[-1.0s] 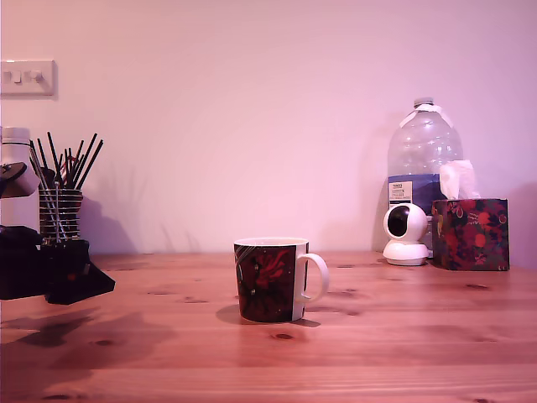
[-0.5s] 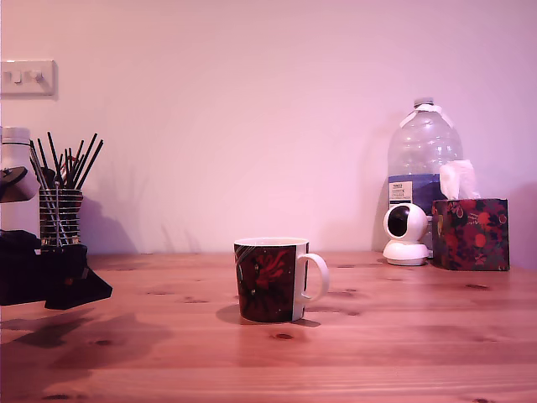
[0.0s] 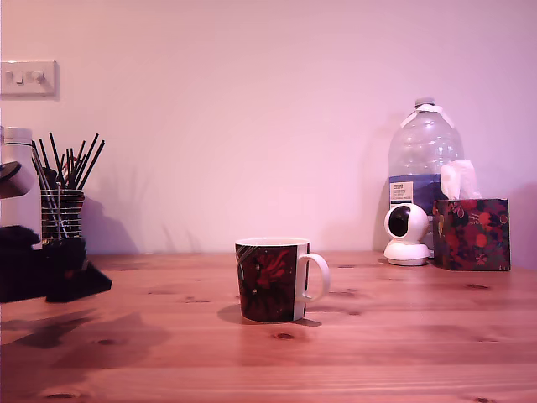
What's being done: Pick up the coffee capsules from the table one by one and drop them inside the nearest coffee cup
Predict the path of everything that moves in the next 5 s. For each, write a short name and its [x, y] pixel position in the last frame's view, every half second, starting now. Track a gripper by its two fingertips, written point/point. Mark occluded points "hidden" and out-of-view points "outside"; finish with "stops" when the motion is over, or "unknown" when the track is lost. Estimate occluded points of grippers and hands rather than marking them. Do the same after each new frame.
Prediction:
blue coffee capsule: hidden [57, 282] [57, 282] [57, 282] [57, 282] [57, 282] [57, 282] hidden hidden [67, 270] [86, 216]
gripper: [81, 287]/[113, 285] [18, 309]/[57, 301] outside/[19, 300] outside/[29, 300] [18, 288]/[58, 286] [26, 300]/[65, 298] [41, 284]/[78, 282] [46, 283]/[82, 281] [54, 287]/[76, 286] [72, 279]/[87, 277] [92, 226]/[106, 223]

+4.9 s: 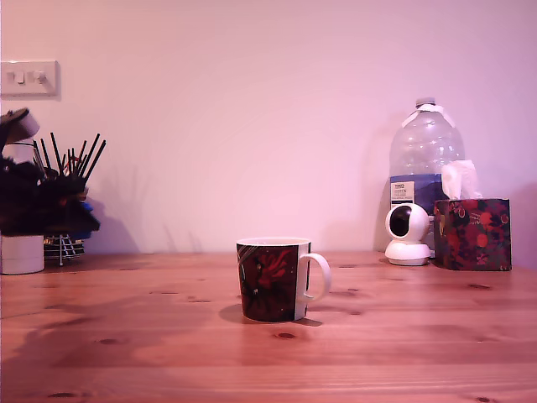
blue coffee capsule: [80, 220] [110, 202] [137, 192] [162, 193] [187, 194] [213, 189] [238, 183] [263, 176] [268, 220] [273, 224] hidden
gripper: [86, 230]/[100, 228] [110, 204]/[123, 201] [150, 200]/[163, 197] [186, 192]/[199, 188] [199, 201]/[212, 197] [217, 164]/[231, 158] [225, 165]/[239, 160] [264, 191]/[279, 187] [268, 245]/[283, 244] [274, 237]/[289, 236] [264, 237]/[295, 234]

